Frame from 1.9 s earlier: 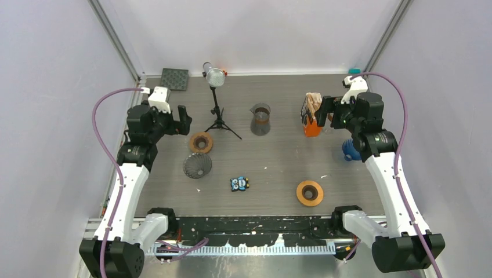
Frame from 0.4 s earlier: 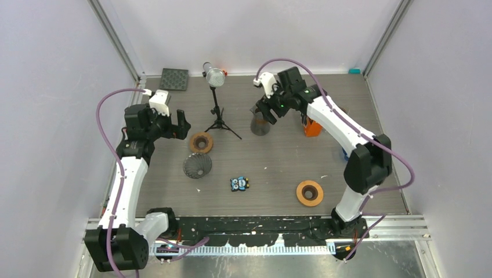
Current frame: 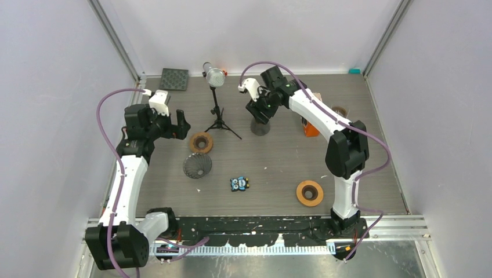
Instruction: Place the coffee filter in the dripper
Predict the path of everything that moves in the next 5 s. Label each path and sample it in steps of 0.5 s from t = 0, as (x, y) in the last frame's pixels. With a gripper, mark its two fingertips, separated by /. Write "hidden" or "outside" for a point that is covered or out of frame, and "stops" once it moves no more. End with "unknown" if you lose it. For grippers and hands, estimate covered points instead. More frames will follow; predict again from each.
glass carafe: (261, 120) (261, 120) (266, 128) (266, 157) stops
robot's left gripper: (167, 121)/(189, 125) (168, 122)/(189, 126) (169, 122)/(190, 126) (170, 122)/(191, 126) (170, 122)/(191, 126) (170, 123)/(191, 127) (171, 126)/(192, 132) (173, 132)/(192, 139) stops
robot's right gripper: (258, 122)/(264, 111) (259, 123)/(262, 117) (261, 127)/(262, 127) (264, 159)/(264, 158) (266, 156)/(275, 139) (328, 130)/(345, 125) (306, 167)/(315, 157) (311, 188)/(316, 176) (311, 187)/(314, 179) stops

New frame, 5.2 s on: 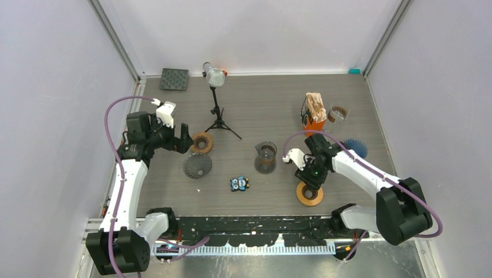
orange wooden ring: (310, 194) (310, 194) (295, 163) (273, 137) (267, 146) stops
robot's right gripper: (310, 188)/(313, 181) (311, 187)/(313, 182) (300, 153)/(303, 148) (275, 132)/(279, 127) (271, 142)/(275, 137) (270, 143)/(274, 138) (268, 145)/(277, 134) (285, 137)/(299, 125) (321, 122)/(338, 118) (321, 111)/(327, 110) (331, 114)/(338, 112)

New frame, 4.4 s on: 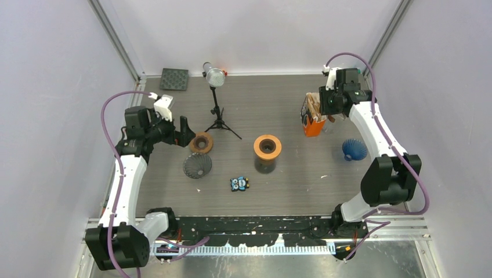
blue ribbed dripper: (354, 150) (354, 150) (354, 150) (357, 150) (356, 150) (355, 150) (355, 150) (350, 146) (333, 126) (277, 121) (271, 132)
robot's left gripper: (175, 128)/(194, 134) (175, 128)/(195, 133) (177, 130)/(196, 135) (178, 130)/(197, 135) (178, 130)/(197, 135) (179, 131)/(197, 136) (177, 130)/(196, 135) (177, 130)/(196, 135) (181, 131)/(199, 138) (195, 128)/(207, 133) (223, 133)/(234, 135)
robot's right gripper: (321, 111)/(327, 110) (329, 113)/(336, 112) (355, 141)/(366, 142) (353, 150)/(363, 151) (354, 150)/(360, 151) (357, 146)/(367, 147) (360, 148)/(372, 149) (360, 151)/(360, 151) (340, 127)/(340, 127) (281, 121)/(281, 121) (276, 131)/(276, 131)

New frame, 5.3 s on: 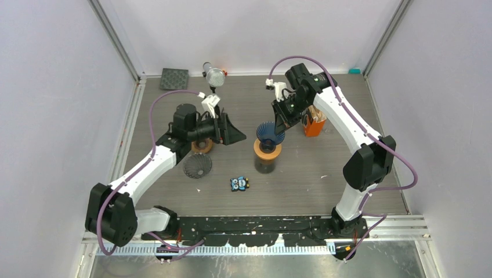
robot's left gripper: (234, 133)/(245, 136) (248, 127)/(259, 132) (250, 130)/(263, 136) (251, 133)/(263, 139) (252, 133)/(263, 139) (253, 134)/(264, 139) (253, 133)/(264, 139) (251, 132)/(263, 138) (244, 130)/(259, 139) (241, 124)/(257, 136) (218, 128)/(235, 143)
robot's right gripper: (277, 133)/(277, 133) (276, 138)/(276, 138) (275, 139)/(275, 139) (275, 140)/(275, 140) (275, 140)/(275, 140) (274, 140)/(274, 140) (274, 141)/(274, 141) (272, 140)/(274, 139) (270, 137)/(276, 132) (277, 132)/(284, 127) (306, 113)/(313, 112)

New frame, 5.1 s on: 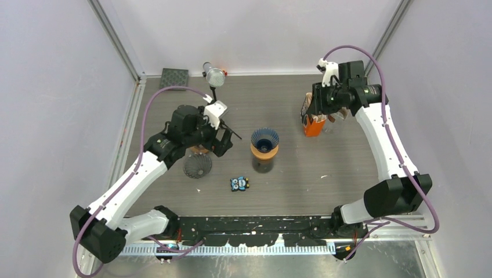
robot's right gripper: (308, 111)/(315, 110) (315, 105)/(318, 105) (313, 98)/(318, 97) (312, 104)/(316, 102) (316, 103)/(317, 103) (317, 99)/(317, 99) (319, 94)/(322, 93) (316, 101)/(326, 96) (318, 99)/(323, 97) (320, 100)/(321, 100) (323, 92)/(323, 92)

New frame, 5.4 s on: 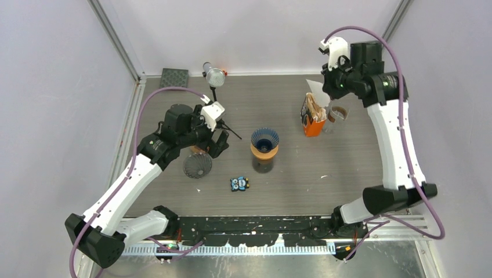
white paper coffee filter: (318, 93) (274, 126) (256, 148) (254, 154) (254, 154) (254, 147) (255, 134) stops
robot's left gripper: (212, 127)/(228, 145) (225, 130)/(235, 151) (233, 133)/(238, 153) (239, 140)/(241, 155) (241, 146)/(242, 154) (244, 148)/(244, 149) (244, 136)/(244, 137) stops
robot's right gripper: (324, 89)/(324, 89) (276, 132)/(276, 132) (263, 145)/(263, 145) (262, 145)/(262, 145) (262, 145)/(262, 145) (261, 148)/(264, 135) (277, 146)/(280, 136) (274, 144)/(276, 137) (271, 142)/(273, 138) (270, 142)/(271, 138) (266, 143)/(267, 139)

